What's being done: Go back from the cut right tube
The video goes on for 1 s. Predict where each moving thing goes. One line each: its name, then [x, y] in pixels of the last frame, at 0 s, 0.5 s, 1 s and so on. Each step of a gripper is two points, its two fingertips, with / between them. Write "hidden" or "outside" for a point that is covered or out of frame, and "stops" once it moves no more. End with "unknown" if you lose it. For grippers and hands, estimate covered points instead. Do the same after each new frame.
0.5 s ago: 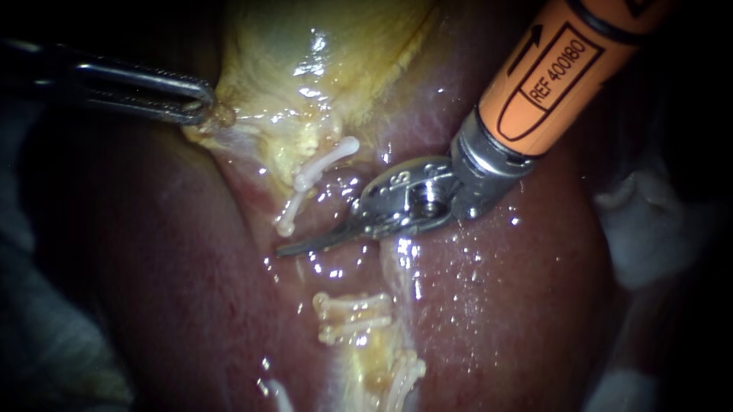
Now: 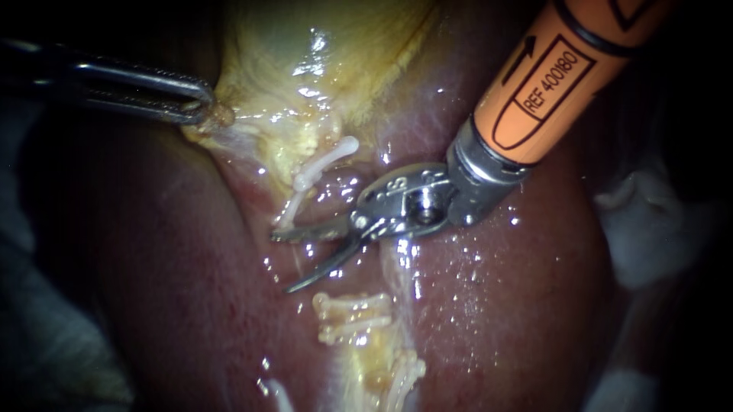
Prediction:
right gripper: [271, 236]/[286, 291] [361, 218]/[367, 284] [417, 204]/[420, 275]

